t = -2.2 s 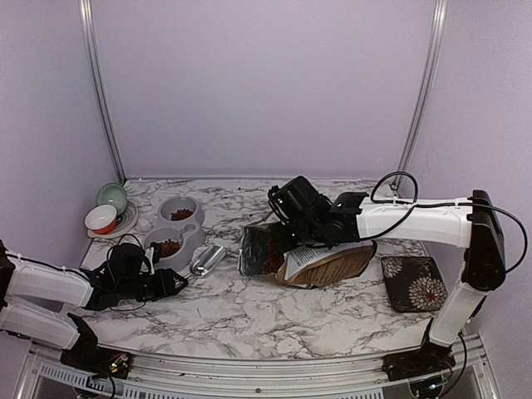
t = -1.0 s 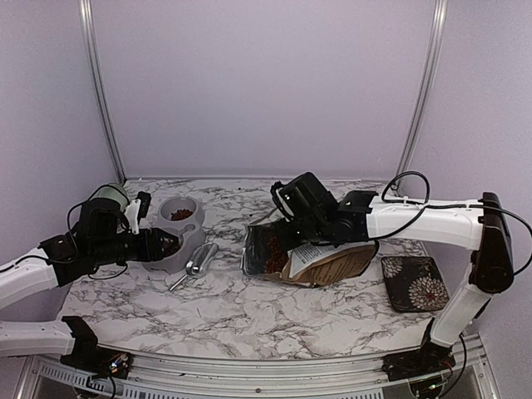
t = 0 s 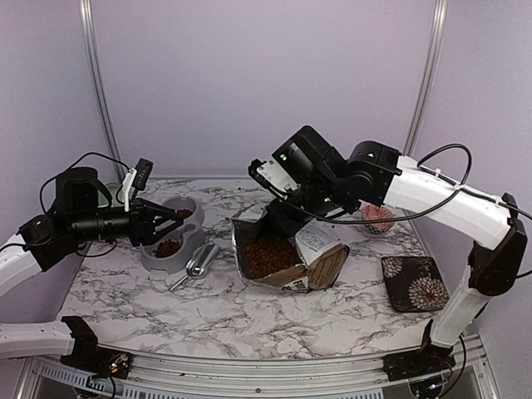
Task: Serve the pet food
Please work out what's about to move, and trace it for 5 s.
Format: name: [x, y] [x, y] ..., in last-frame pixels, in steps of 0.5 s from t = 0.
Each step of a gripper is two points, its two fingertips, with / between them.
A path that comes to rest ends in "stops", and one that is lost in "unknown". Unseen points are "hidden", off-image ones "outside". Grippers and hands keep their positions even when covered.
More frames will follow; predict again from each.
dog food bag: [288, 251] [280, 258] [283, 261] [282, 258] [281, 257] [280, 255] [280, 253] [278, 251] [275, 251] stops
robot's left gripper: [174, 214]/[182, 221] [180, 205]/[181, 218] [202, 215]/[199, 235] [243, 227]/[243, 245] [249, 214]/[251, 227] [255, 224]/[256, 227] [249, 224]/[249, 224] [230, 217]/[230, 218] [214, 215]/[214, 216] stops
robot's right gripper: [268, 222]/[268, 222] [271, 224]/[272, 224] [279, 215]/[279, 215] [273, 207]/[273, 207] [272, 205]/[272, 205] [272, 204]/[272, 204] [272, 197]/[285, 185] [329, 158]/[343, 145] [310, 214]/[318, 192] [302, 225]/[308, 201] [320, 212]/[330, 188]

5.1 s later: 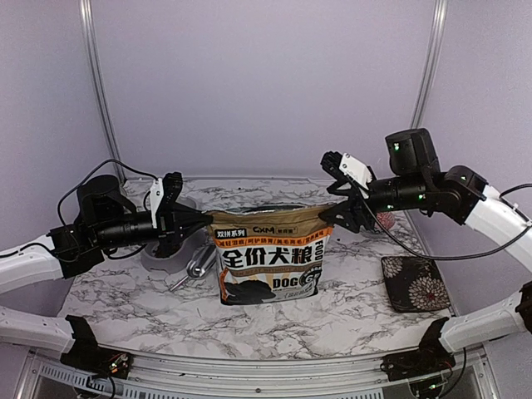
dog food bag: [271, 253] [271, 253] [271, 254] [276, 255] [278, 257] [279, 259] [280, 261] [282, 263] stops
robot's left gripper: [211, 217]/[211, 217] [211, 217]/[211, 217] [212, 217]/[212, 217] [210, 196]/[214, 210] [254, 181]/[257, 207] [307, 207]/[310, 230] [320, 223]/[321, 245] [320, 222]/[322, 251] [322, 228]/[324, 239] [321, 230]/[322, 237] [315, 233]/[315, 233]
robot's right gripper: [319, 216]/[327, 193] [312, 217]/[313, 215] [315, 218]/[316, 218] [324, 225]/[324, 225] [324, 227]/[324, 227] [327, 238]/[327, 237] [331, 241]/[331, 241] stops

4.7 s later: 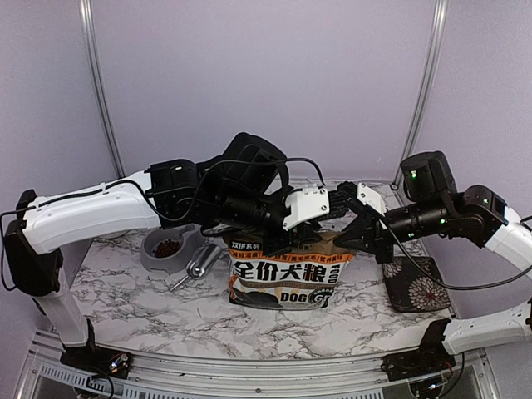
robot's left gripper: [317, 229]/[317, 238] [314, 233]/[314, 234] [298, 228]/[299, 229] [298, 229]/[298, 230] [298, 229]/[298, 229] [291, 226]/[292, 233] [269, 223]/[270, 228] [270, 227]/[270, 227] [269, 226]/[269, 227] [266, 226]/[266, 227] [261, 224]/[261, 226]
robot's right gripper: [334, 242]/[334, 242] [335, 242]/[335, 241] [327, 224]/[329, 198] [310, 232]/[312, 212] [312, 233]/[313, 221] [315, 229]/[315, 228] [315, 230]/[316, 229] [303, 233]/[305, 219] [292, 230]/[293, 222] [297, 230]/[300, 214] [318, 231]/[322, 216]

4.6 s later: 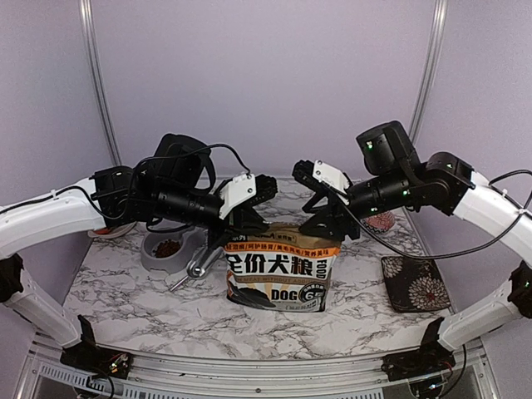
robot's left gripper: [265, 225]/[265, 227] [261, 224]/[261, 226] [245, 211]/[247, 224] [241, 212]/[242, 221] [240, 218]/[240, 218] [240, 217]/[240, 218] [238, 215]/[238, 216] stops
robot's right gripper: [300, 231]/[304, 212] [318, 232]/[320, 220] [319, 230]/[319, 230] [326, 228]/[326, 228] [330, 225]/[334, 209] [293, 224]/[296, 206] [288, 205]/[293, 185] [279, 229]/[281, 211] [280, 224]/[280, 223] [277, 228]/[280, 214] [268, 226]/[269, 218]

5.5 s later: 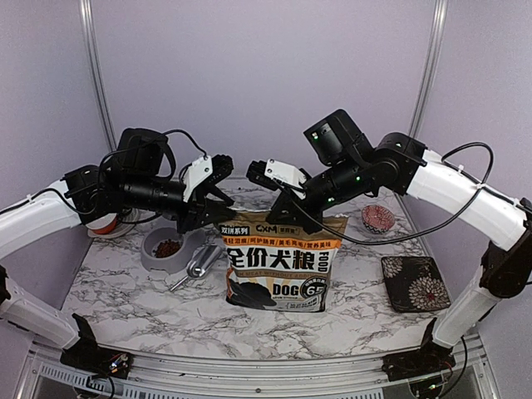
robot's left gripper: [231, 203]/[234, 214] [219, 189]/[221, 209] [219, 205]/[218, 225] [220, 210]/[220, 220] [224, 214]/[224, 215] stops
robot's right gripper: [267, 222]/[267, 222] [268, 222]/[269, 222] [271, 223]/[271, 223] [270, 224]/[270, 223] [266, 227]/[269, 209] [248, 225]/[250, 211] [248, 218]/[248, 217] [245, 223]/[247, 211] [232, 225]/[234, 218] [233, 221]/[233, 219] [239, 218]/[239, 217]

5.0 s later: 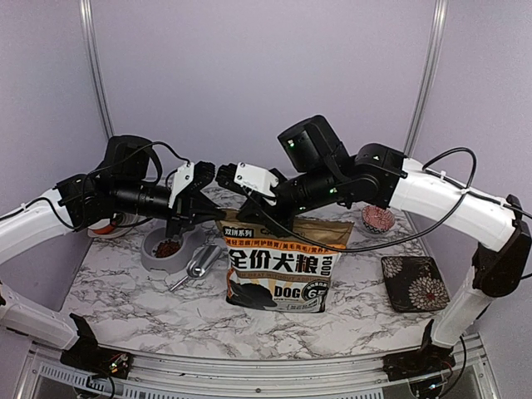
robot's left gripper: [224, 214]/[224, 214] [224, 213]/[224, 214] [224, 213]/[224, 214] [224, 214]/[224, 214] [224, 214]/[224, 214] [224, 213]/[224, 214] [225, 213]/[225, 214] [224, 213]/[224, 213] [224, 213]/[224, 214] [224, 213]/[224, 213] [222, 200]/[223, 220]
robot's right gripper: [239, 218]/[239, 217] [251, 220]/[251, 219] [258, 223]/[260, 215] [264, 223]/[265, 218] [274, 222]/[275, 221] [286, 223]/[286, 223] [298, 224]/[299, 223] [314, 223]/[315, 223] [308, 230]/[313, 216] [287, 226]/[288, 221] [286, 225]/[286, 224]

